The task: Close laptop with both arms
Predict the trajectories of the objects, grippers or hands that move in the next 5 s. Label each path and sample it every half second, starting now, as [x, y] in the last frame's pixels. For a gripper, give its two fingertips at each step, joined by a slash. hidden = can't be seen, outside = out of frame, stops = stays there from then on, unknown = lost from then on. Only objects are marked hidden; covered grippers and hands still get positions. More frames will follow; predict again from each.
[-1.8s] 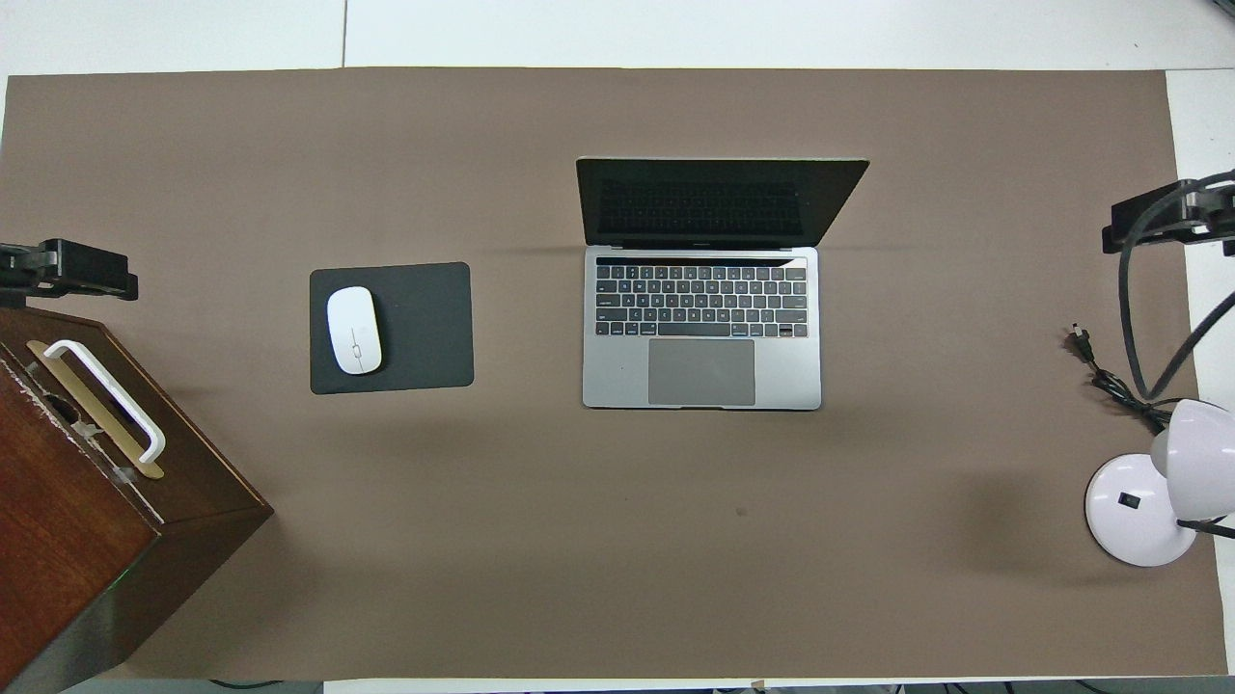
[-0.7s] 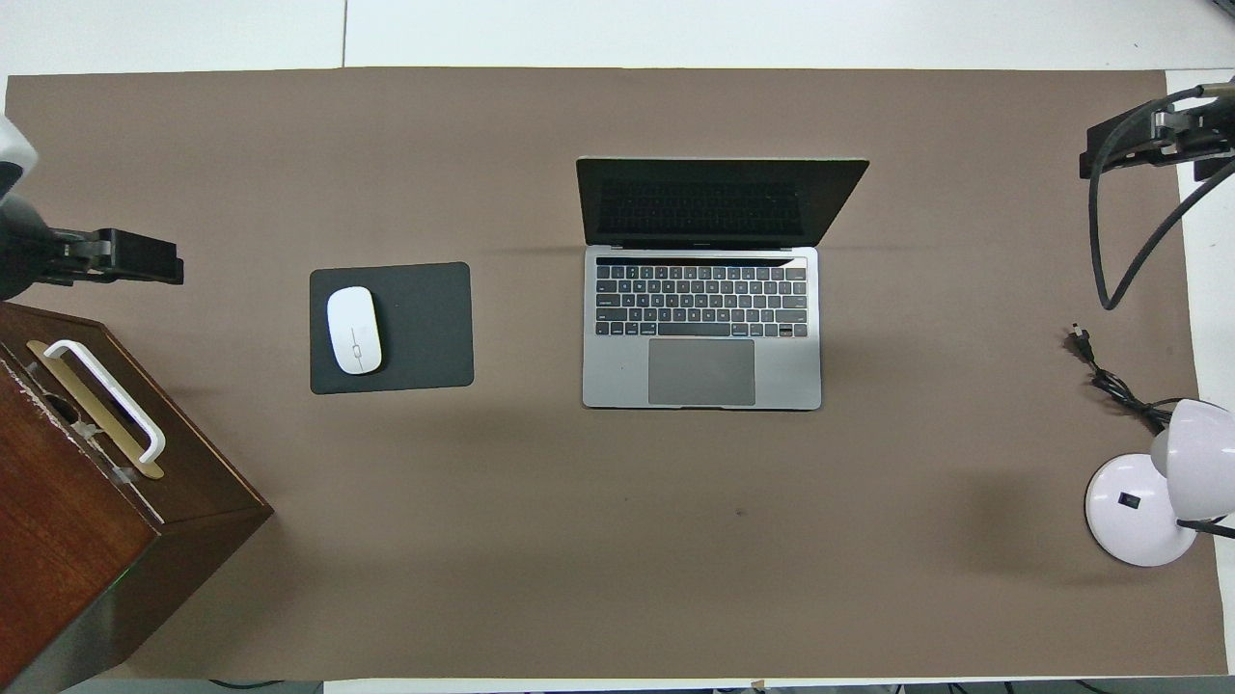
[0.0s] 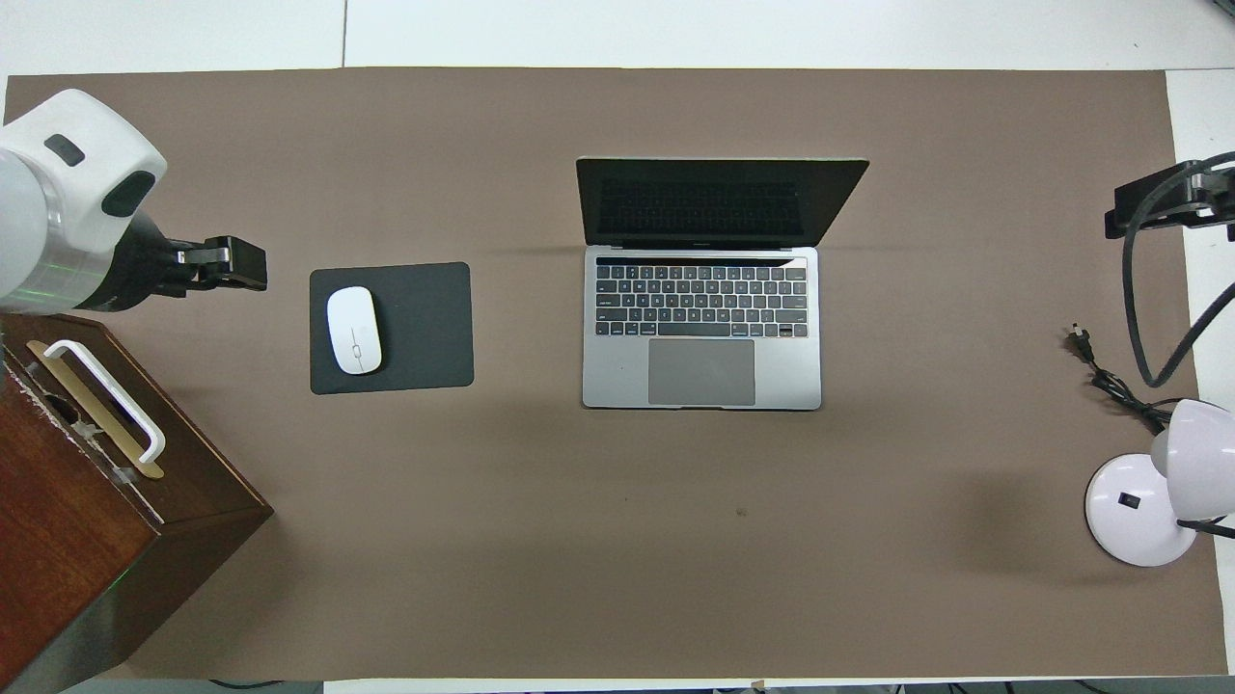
robot's left gripper: [257, 274]/[175, 283] [254, 275]/[253, 275] [323, 281]/[322, 281] [401, 298]/[400, 298] [471, 319]/[470, 319] [522, 327]/[522, 327] [579, 342]/[578, 342] [591, 347]/[591, 347] [603, 364]/[603, 364] [599, 373]/[599, 373] [596, 377]/[595, 377]
robot's right gripper: [1229, 227]/[1115, 224] [1220, 220]/[1108, 218] [1171, 161]/[1075, 158] [1066, 102]/[988, 104] [984, 77]/[960, 78] [903, 64]/[902, 64] [803, 63]/[802, 63] [754, 71]/[754, 71] [741, 77]/[740, 77] [747, 94]/[746, 94] [749, 120]/[748, 120]

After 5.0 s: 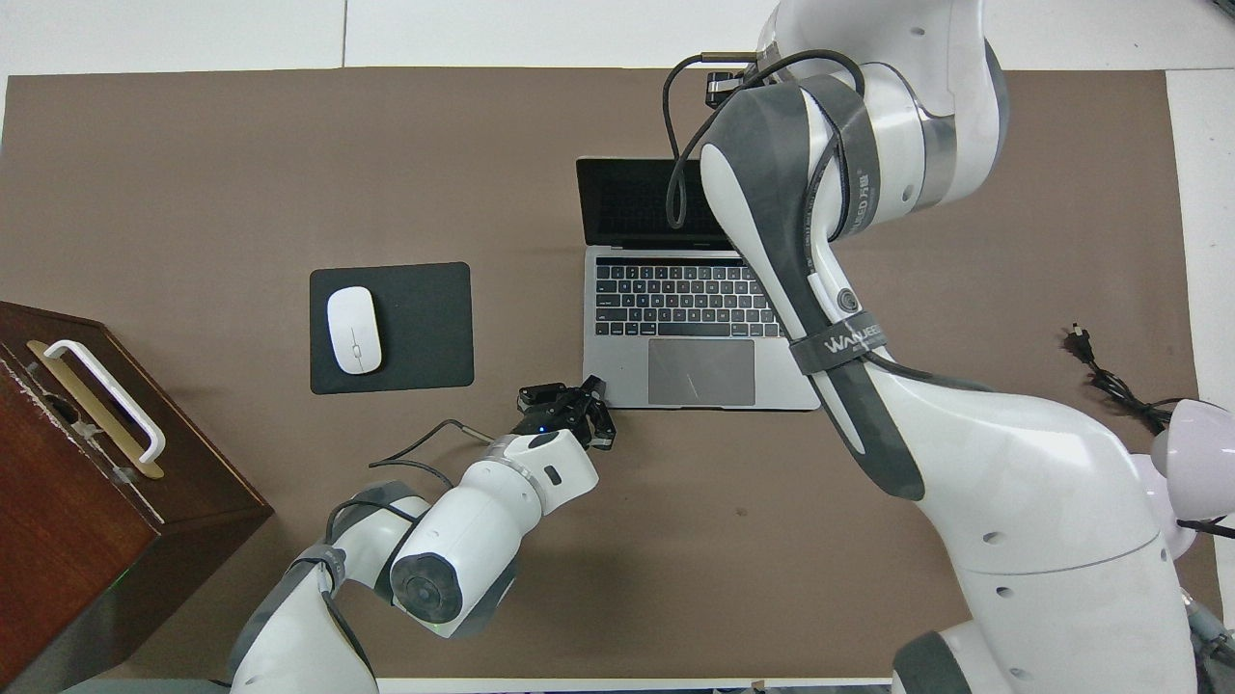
silver laptop: [706, 281] [706, 281] [706, 281] [706, 289] [705, 311] [704, 322] stops
robot's right gripper: [749, 120]/[748, 120] [747, 124]/[746, 124] [747, 139]/[746, 139] [735, 171]/[735, 171] [721, 208]/[720, 208] [705, 247]/[705, 246] [696, 280]/[696, 279] [703, 305]/[702, 305] [702, 320]/[701, 320] [704, 328]/[703, 327] [708, 336]/[708, 336]

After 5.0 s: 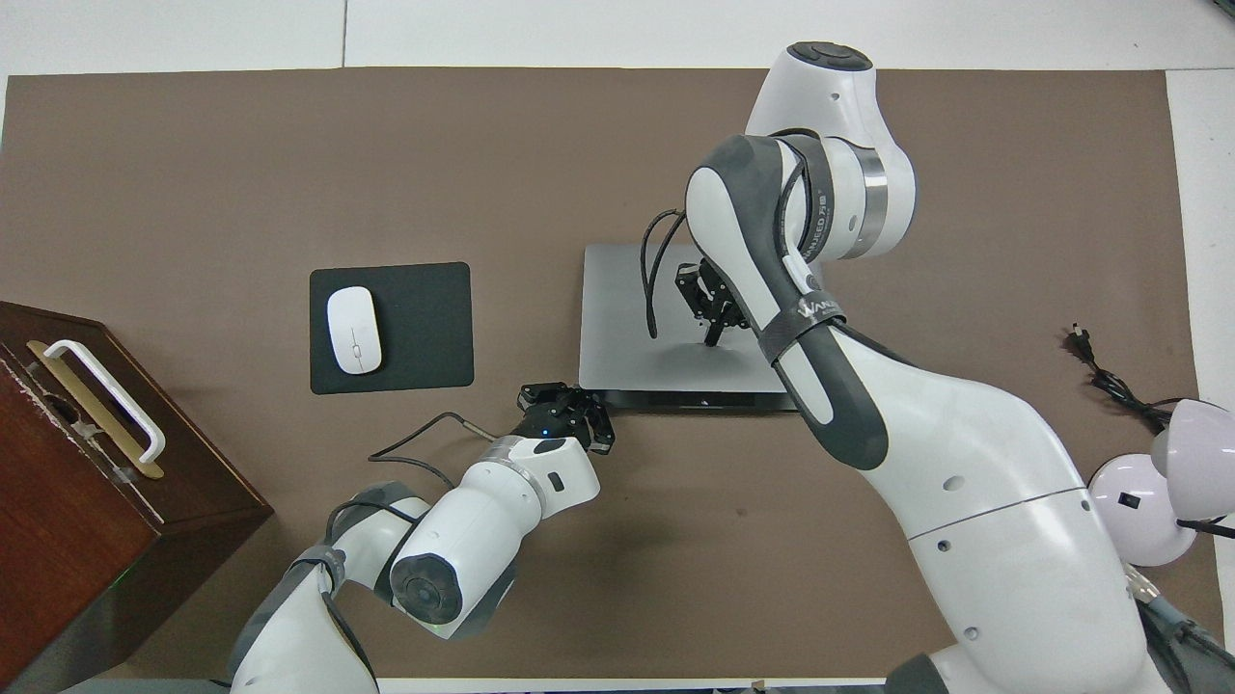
robot's left gripper: [596, 378]/[595, 378] [596, 378]/[595, 378] [596, 378]/[595, 378] [594, 378]/[594, 378] [593, 379]/[592, 379] [593, 379]/[592, 379] [592, 379]/[592, 379] [592, 378]/[592, 378] [568, 386]/[568, 386] [538, 408]/[537, 408] [514, 413]/[513, 413]
robot's right gripper: [709, 336]/[708, 336] [715, 345]/[715, 345] [721, 355]/[720, 355] [719, 362]/[719, 362] [719, 364]/[719, 364] [721, 367]/[720, 367] [736, 370]/[735, 370] [771, 337]/[771, 336] [847, 292]/[846, 292] [967, 255]/[966, 255] [1050, 249]/[1049, 249]

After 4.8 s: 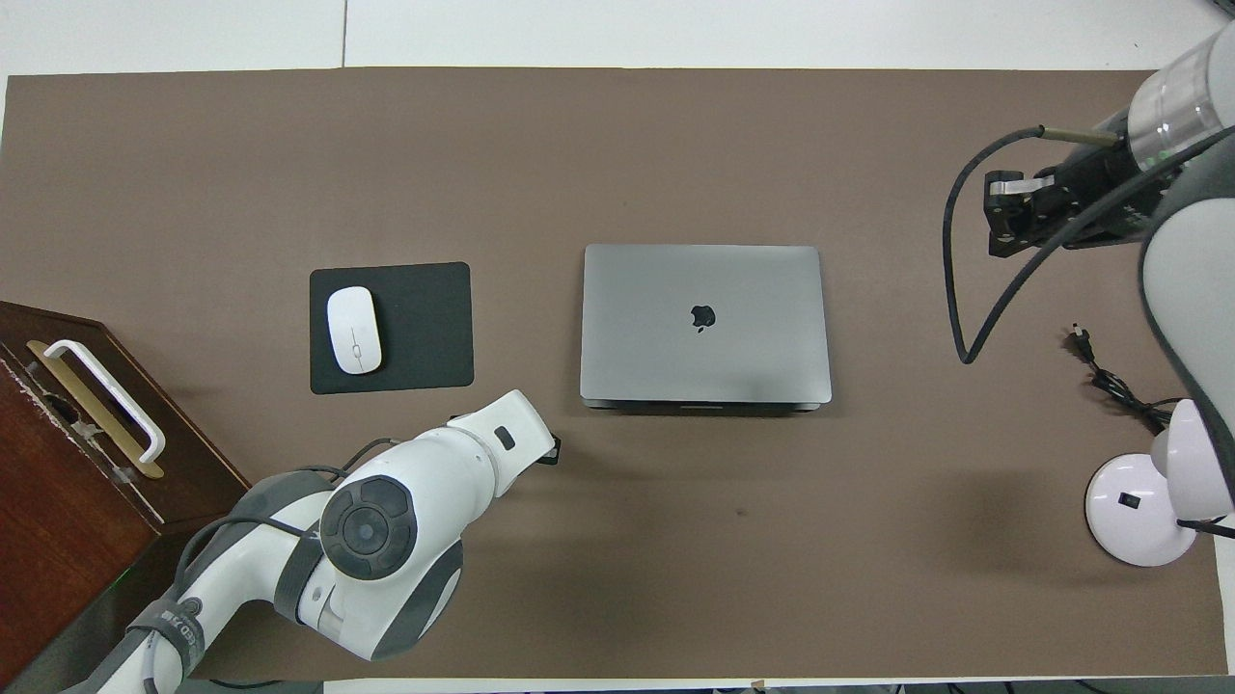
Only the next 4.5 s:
robot's left gripper: [525, 419]/[525, 419] [488, 391]/[472, 389] [438, 345]/[361, 349] [241, 279]/[156, 306] [115, 256]/[15, 295] [140, 269]/[39, 305] [165, 292]/[67, 321] [162, 287]/[63, 306] [160, 281]/[61, 292] [151, 253]/[50, 264]
robot's right gripper: [1018, 239]/[1017, 239] [1098, 277]/[1051, 276] [1218, 243]/[1105, 247] [1218, 243]/[1105, 248] [1211, 263]/[1099, 266] [1207, 292]/[1096, 294] stops

